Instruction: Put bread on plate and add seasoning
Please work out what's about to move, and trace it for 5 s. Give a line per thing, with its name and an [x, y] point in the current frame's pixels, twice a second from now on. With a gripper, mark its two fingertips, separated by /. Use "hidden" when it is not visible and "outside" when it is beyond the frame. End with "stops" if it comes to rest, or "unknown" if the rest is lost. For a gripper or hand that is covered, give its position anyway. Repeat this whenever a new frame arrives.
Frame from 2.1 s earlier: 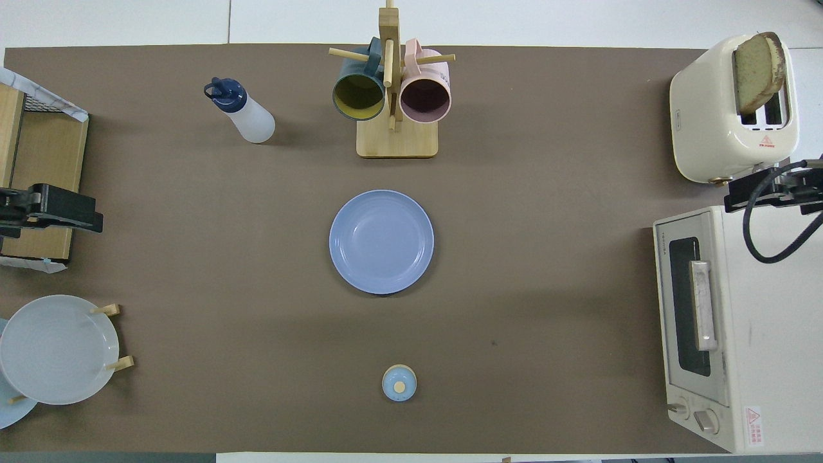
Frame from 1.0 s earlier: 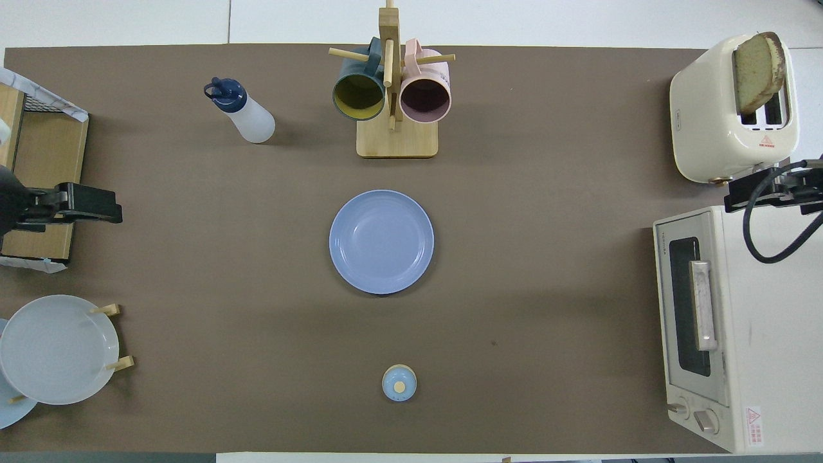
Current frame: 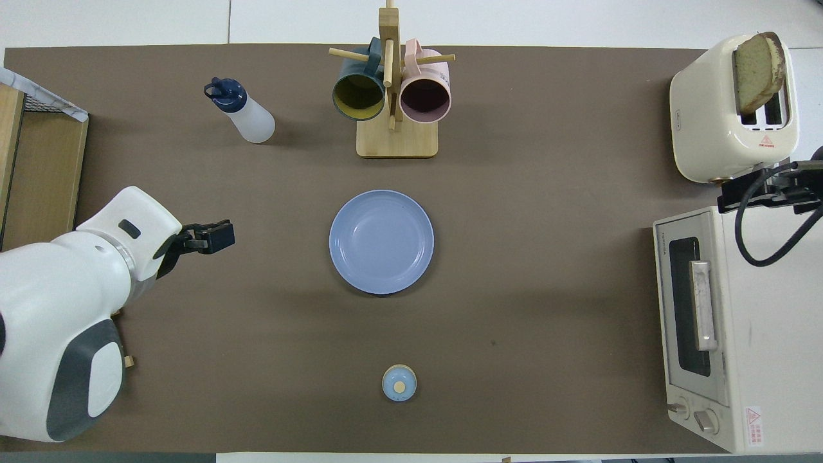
slice of bread: [756, 76] [756, 76] [756, 76] [756, 76] [757, 75] [759, 74] [778, 60] [688, 79] [542, 146] [429, 195] [389, 208]
robot's left gripper: [224, 223]/[167, 226] [257, 239]/[205, 238] [258, 218]/[209, 219] [264, 200]/[219, 201] [263, 179]/[218, 181] [258, 162]/[214, 166] [261, 145]/[216, 149] [267, 140]/[222, 145] [267, 122]/[221, 126] [262, 109]/[216, 115] [264, 110]/[219, 115]
robot's right gripper: [818, 205]/[740, 204] [815, 137]/[740, 146] outside/[763, 84] outside/[775, 74] outside/[780, 65] [813, 54]/[808, 57] outside [740, 39]/[735, 45] [562, 137]/[556, 141] [445, 182]/[440, 183] [407, 196]/[402, 196]

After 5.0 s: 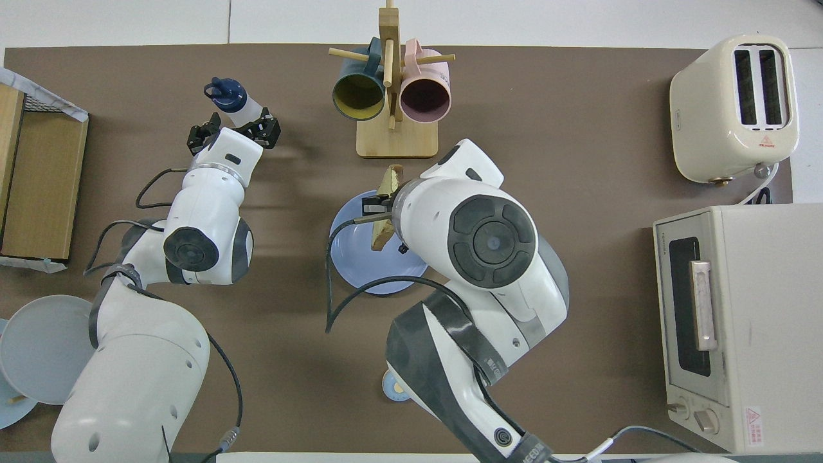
slice of bread: [386, 208] [379, 225] [367, 239] [378, 238] [390, 237] [400, 236] [409, 230] [411, 231] stops
squeeze bottle with blue cap: [243, 111] [243, 111] [243, 111] [239, 109] [236, 108] [230, 105] [216, 97] [191, 126] [166, 155] [156, 196] [193, 263]
robot's left gripper: [264, 109]/[218, 114] [263, 101]/[218, 108] [266, 104]/[220, 109] [261, 105]/[230, 108] [258, 104]/[233, 106] [247, 101]/[225, 103] [233, 96]/[210, 98] [223, 134]/[200, 133] [186, 170]/[161, 162] [170, 217]/[152, 195] [196, 288]/[187, 259]
robot's right gripper: [405, 198]/[401, 198] [389, 219]/[385, 220] [386, 232]/[381, 232] [409, 238]/[405, 238] [431, 230]/[427, 230] [437, 231]/[433, 231] [454, 225]/[440, 225] [480, 219]/[430, 216] [468, 195]/[412, 186] [457, 175]/[405, 150] [491, 161]/[444, 121]

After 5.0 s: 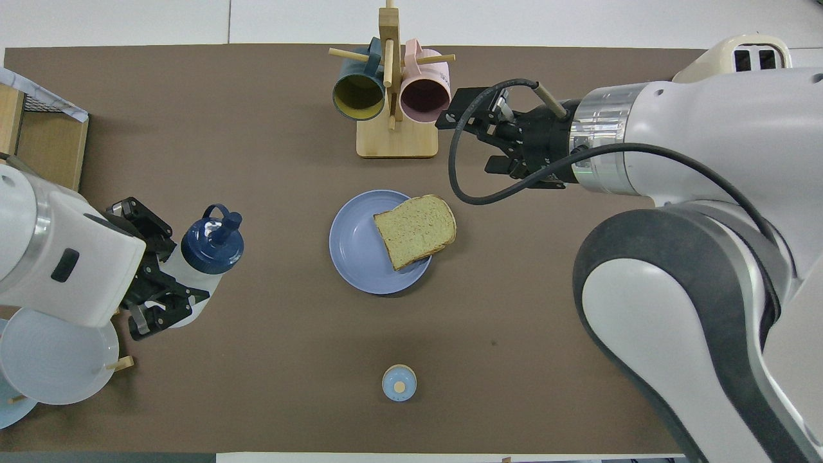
squeeze bottle with blue cap: [195, 268] [229, 295] [243, 300] [247, 300] [258, 292] [272, 286] [286, 284] [300, 286] stops
robot's left gripper: [198, 292]/[190, 262] [237, 323]/[235, 290] [246, 324]/[248, 290] [247, 323]/[248, 289] [256, 316]/[250, 285] [276, 310]/[268, 282] [285, 309]/[277, 282] [302, 310]/[293, 284] stops
robot's right gripper: [492, 161]/[445, 120] [494, 162]/[453, 122] [419, 226]/[367, 204] [465, 211]/[420, 189] [487, 216]/[438, 190] [478, 219]/[427, 194] [422, 240]/[372, 225] [375, 229]/[331, 216] [371, 234]/[331, 218] [359, 240]/[328, 229] [352, 244]/[329, 236]

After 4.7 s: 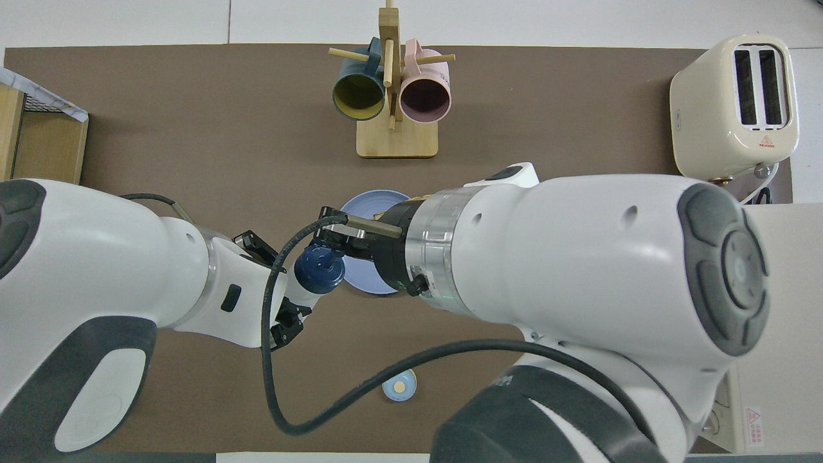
squeeze bottle with blue cap: [301, 286] [300, 285] [300, 284] [299, 282] [299, 282] [298, 281] [286, 270] [256, 246] [224, 214] [205, 186] [204, 162]
robot's left gripper: [302, 309]/[293, 282] [301, 308]/[292, 282] [301, 308]/[292, 281] [301, 305]/[292, 279] [303, 305]/[293, 279] [301, 304]/[291, 278] [297, 294]/[285, 270] [269, 259]/[251, 241] [240, 227]/[219, 214] [218, 193]/[195, 185] [225, 164]/[204, 162]
robot's right gripper: [353, 243]/[329, 235] [349, 242]/[335, 238] [347, 241]/[338, 238] [347, 236]/[341, 234] [362, 212]/[359, 210] [418, 195]/[384, 181] [563, 171]/[495, 156] [747, 183]/[672, 170] [775, 191]/[697, 182] [790, 194]/[712, 186] [791, 206]/[713, 198]

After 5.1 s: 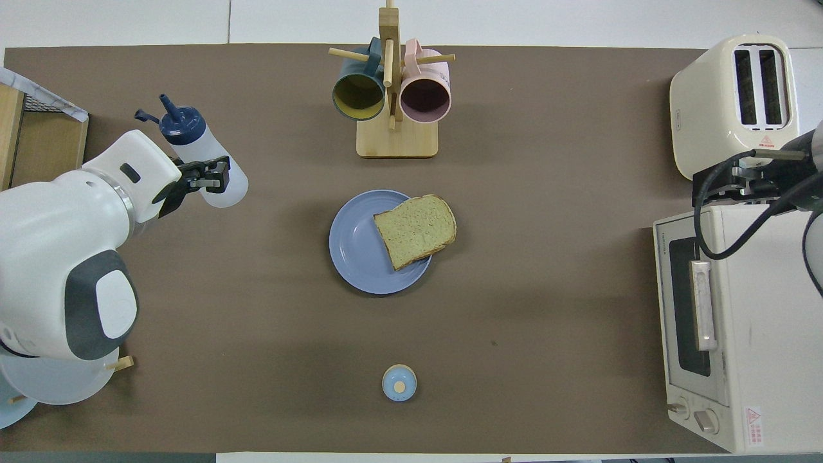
squeeze bottle with blue cap: [206, 157] [219, 145] [233, 147] stops
robot's left gripper: [224, 158]/[203, 156] [234, 142]/[215, 141] [244, 144]/[225, 143] [249, 141]/[231, 140] [254, 141]/[224, 138] [258, 144]/[211, 140] [255, 154]/[209, 151] [254, 182]/[207, 179] [253, 210]/[205, 204] [214, 229]/[158, 219] [144, 239]/[79, 229]
robot's right gripper: [792, 206]/[713, 198] [812, 203]/[733, 200] outside/[758, 202] stops

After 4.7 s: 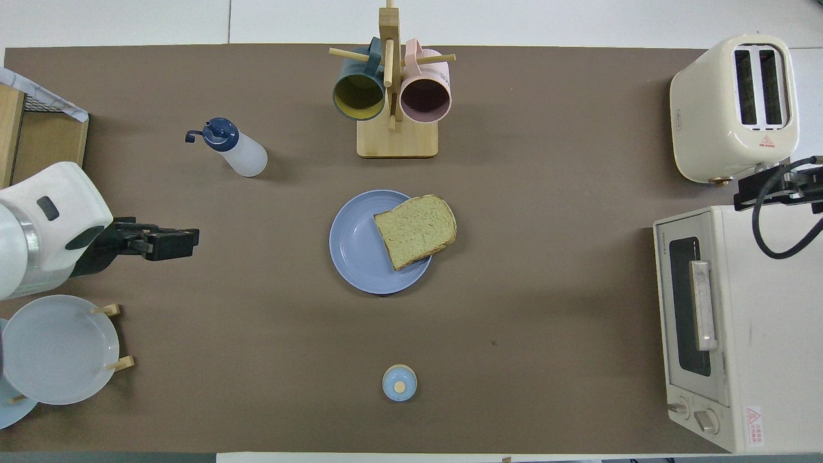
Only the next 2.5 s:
robot's left gripper: [190, 233]/[131, 223] [112, 238]/[41, 230] [88, 254]/[13, 249] [100, 222]/[31, 222] [100, 217]/[28, 215] [114, 239]/[44, 236]

